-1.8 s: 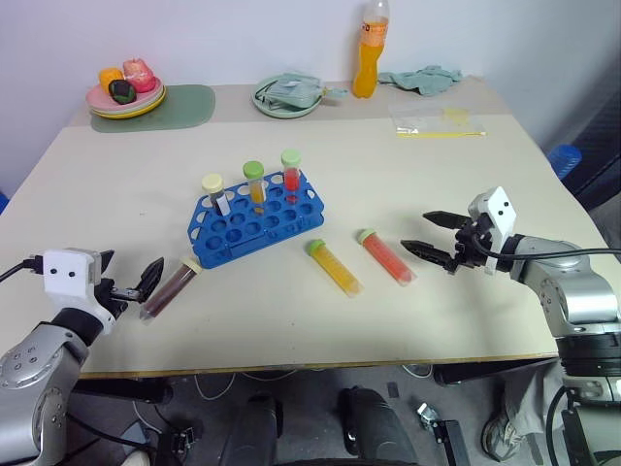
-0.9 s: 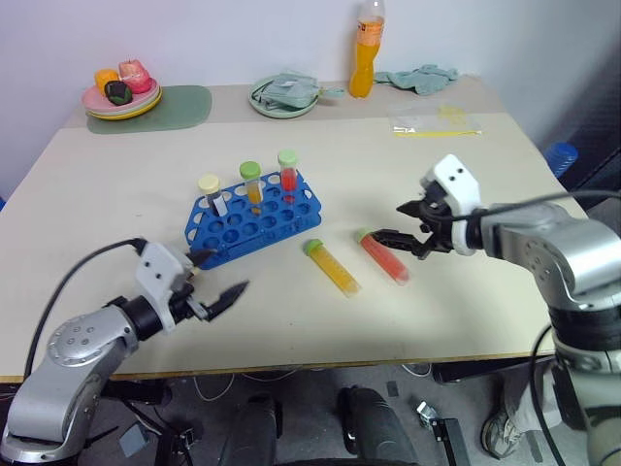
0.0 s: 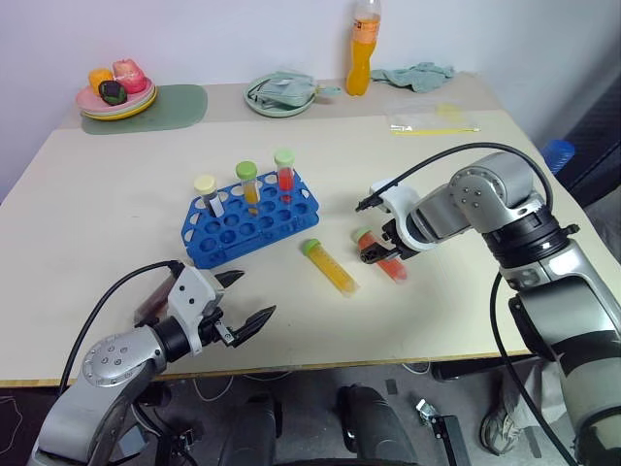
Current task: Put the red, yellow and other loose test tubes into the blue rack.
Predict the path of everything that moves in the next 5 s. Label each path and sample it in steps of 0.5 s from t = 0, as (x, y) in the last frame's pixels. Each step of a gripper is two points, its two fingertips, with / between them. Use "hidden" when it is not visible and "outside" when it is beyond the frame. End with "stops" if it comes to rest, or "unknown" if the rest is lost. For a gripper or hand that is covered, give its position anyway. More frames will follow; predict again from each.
red test tube with light green cap: (384, 256) (359, 232) (326, 201) (301, 177) (297, 182) (299, 192) (301, 198) (301, 198) (301, 198) (301, 198) hidden
yellow test tube with green cap: (331, 268) (331, 268) (331, 268) (331, 268) (331, 268) (331, 268) (331, 268) (331, 268) (331, 268) (331, 268) (274, 213)
left gripper: (244, 272)/(276, 306) (239, 265)/(272, 295) (230, 256)/(264, 282) (222, 249)/(259, 272) (223, 246)/(260, 270) (224, 245)/(261, 269) (229, 247)/(265, 272) (233, 261)/(267, 289) (235, 278)/(267, 308) (235, 279)/(269, 308) (229, 268)/(263, 297)
right gripper: (362, 258)/(385, 240) (344, 231)/(360, 220) (314, 198)/(332, 190) (290, 175)/(309, 168) (287, 180)/(305, 173) (285, 185)/(314, 168) (310, 225)/(340, 201) (323, 260)/(349, 235) (314, 269)/(341, 245) (319, 263)/(332, 252) (263, 212)/(280, 201)

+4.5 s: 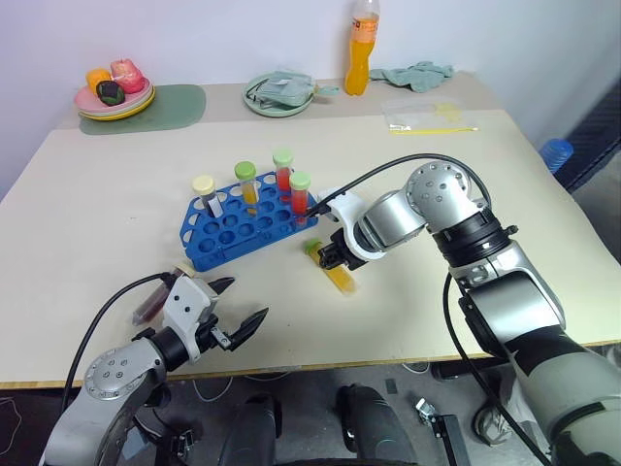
yellow test tube with green cap: (331, 268) (274, 213) (245, 184) (254, 193) (257, 201) (265, 212) stops
dark brown test tube with cream cap: (166, 291) (166, 291) (166, 291) (166, 291) (166, 291) (166, 291) (162, 293) (159, 294) (131, 273) (196, 193) (231, 206)
left gripper: (235, 279)/(269, 308) (229, 268)/(263, 297) (220, 263)/(255, 290) (212, 263)/(248, 289) (203, 257)/(242, 281) (172, 244)/(214, 264) (163, 262)/(194, 277) (155, 280)/(174, 290) (124, 260)/(143, 269) (183, 187)/(209, 193) (218, 201)/(239, 204)
right gripper: (319, 263)/(332, 252) (263, 212)/(280, 201) (237, 186)/(255, 175) (246, 195)/(263, 185) (238, 201)/(260, 183) (219, 208)/(250, 167) (240, 242)/(260, 196) (260, 277)/(271, 224) (268, 281)/(278, 229) (281, 265)/(300, 226) (282, 260)/(303, 223)

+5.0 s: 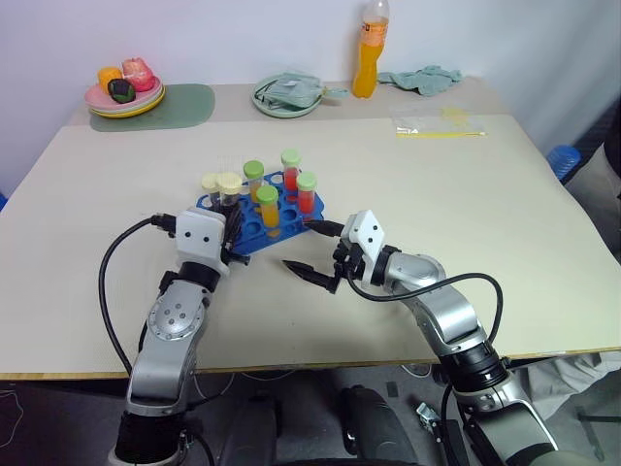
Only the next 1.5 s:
dark brown test tube with cream cap: (231, 206) (234, 208) (233, 219) (231, 225)
left gripper: (218, 201)/(239, 204) (222, 203)/(244, 205) (216, 210)/(253, 214) (177, 228)/(228, 240)
right gripper: (282, 260)/(303, 223) (282, 261)/(303, 223) (281, 262)/(302, 224) (323, 253)/(343, 216)

